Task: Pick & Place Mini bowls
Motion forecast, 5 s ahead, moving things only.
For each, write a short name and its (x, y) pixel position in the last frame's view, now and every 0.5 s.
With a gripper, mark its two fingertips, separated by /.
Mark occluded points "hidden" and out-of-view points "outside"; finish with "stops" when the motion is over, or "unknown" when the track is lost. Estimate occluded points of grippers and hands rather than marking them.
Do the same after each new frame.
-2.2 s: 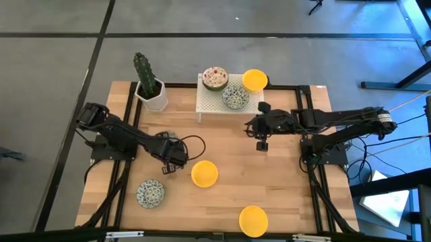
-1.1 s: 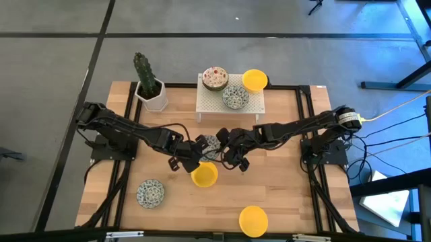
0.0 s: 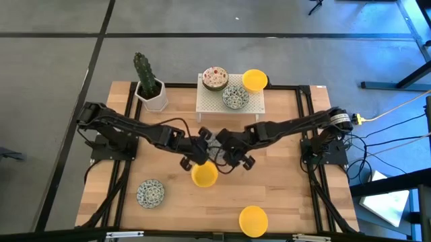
blue patterned mini bowl: (215, 147) (228, 114) (236, 93) stops
blue patterned mini bowl: (150, 194) (150, 194) (150, 194) (150, 194) (150, 194) (150, 194) (150, 194) (161, 185) (171, 177) (183, 168) (198, 154)
robot's left gripper: (209, 151)/(207, 155) (205, 135)/(204, 144) (195, 122)/(197, 130) (191, 122)/(194, 129) (191, 122)/(194, 129) (167, 145)/(170, 151) (156, 167)/(157, 173) (151, 178)/(152, 184) (154, 179)/(154, 180) (181, 156)/(181, 156) (192, 136)/(192, 136)
robot's right gripper: (225, 153)/(225, 153) (234, 129)/(233, 128) (238, 105)/(238, 104) (238, 107)/(238, 105) (237, 108)/(236, 102) (237, 106)/(237, 100) (233, 132)/(232, 125) (233, 140)/(232, 133) (234, 148)/(232, 142) (221, 163)/(219, 159) (214, 161)/(207, 152)

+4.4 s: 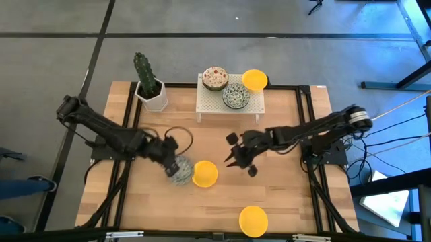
blue patterned mini bowl: (180, 171) (195, 156) (208, 147) (218, 144) (226, 123) (234, 91) (235, 92) stops
robot's left gripper: (175, 161)/(175, 162) (189, 136)/(189, 137) (198, 140)/(199, 140) (203, 141)/(204, 142) (199, 126)/(202, 134) (193, 133)/(197, 142) (195, 135)/(199, 143) (195, 135)/(199, 143) (195, 135)/(199, 144) (193, 134)/(197, 142) (193, 140)/(197, 149)
robot's right gripper: (226, 165)/(224, 161) (214, 160)/(208, 152) (216, 154)/(212, 150) (223, 153)/(223, 152) (235, 130)/(235, 129) (236, 103)/(236, 103) (234, 105)/(234, 103) (238, 105)/(238, 97) (245, 148)/(246, 140) (250, 202)/(247, 192) (252, 214)/(248, 205)

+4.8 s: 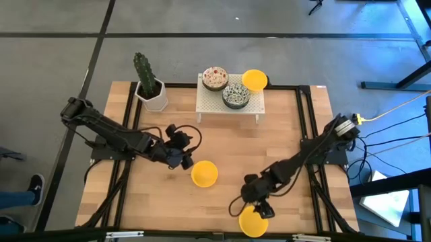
yellow mini bowl: (253, 221) (257, 204) (260, 186) (259, 113) (259, 70) (255, 76) (255, 77) stops
robot's left gripper: (193, 138)/(197, 146) (192, 143)/(196, 151) (192, 143)/(196, 151) (192, 141)/(197, 149) (195, 139)/(199, 147) (194, 141)/(198, 149) (194, 141)/(198, 149) (193, 140)/(198, 149) (193, 140)/(197, 148) (199, 166)/(198, 175) (202, 181)/(198, 190)
robot's right gripper: (253, 212)/(248, 201) (251, 209)/(249, 205) (256, 195)/(256, 195) (274, 90)/(275, 90) (270, 64)/(271, 64) (265, 69)/(266, 69) (264, 72)/(270, 69) (265, 61)/(265, 61) (264, 70)/(265, 70) (262, 69)/(262, 68) (253, 99)/(253, 99)

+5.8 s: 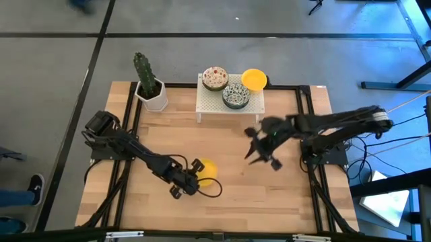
yellow mini bowl: (203, 172) (214, 173) (215, 176) (221, 170) (240, 131) (258, 81) (257, 72) (254, 77) (254, 80) stops
robot's left gripper: (198, 181)/(198, 182) (206, 183)/(206, 184) (206, 186)/(206, 186) (215, 180)/(214, 182) (216, 163)/(212, 173) (215, 141)/(215, 152) (212, 135)/(214, 144) (210, 135)/(212, 144) (210, 135)/(212, 144) (208, 132)/(211, 141) (203, 124)/(205, 130)
robot's right gripper: (249, 162)/(245, 157) (234, 182)/(229, 177) (227, 185)/(222, 181) (232, 180)/(232, 180) (247, 148)/(246, 148) (262, 88)/(262, 88) (254, 82)/(254, 82) (253, 86)/(254, 83) (252, 91)/(253, 88) (251, 93)/(251, 92) (241, 130)/(241, 130)

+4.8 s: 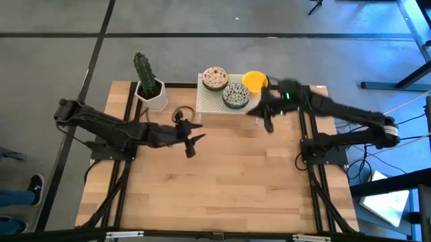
robot's left gripper: (203, 126)/(206, 134) (202, 116)/(203, 122) (181, 108)/(183, 113) (178, 112)/(179, 116) (175, 116)/(176, 120) (169, 112)/(170, 115) (172, 119)/(172, 120) (170, 123)/(170, 123) (166, 124)/(166, 124) (168, 129)/(168, 129) (169, 130)/(169, 130)
robot's right gripper: (247, 111)/(247, 111) (240, 139)/(240, 139) (266, 126)/(266, 126) (276, 131)/(275, 131) (280, 134)/(280, 134) (275, 134)/(275, 134) (274, 137)/(274, 137) (273, 136)/(273, 135) (272, 140)/(272, 139) stops

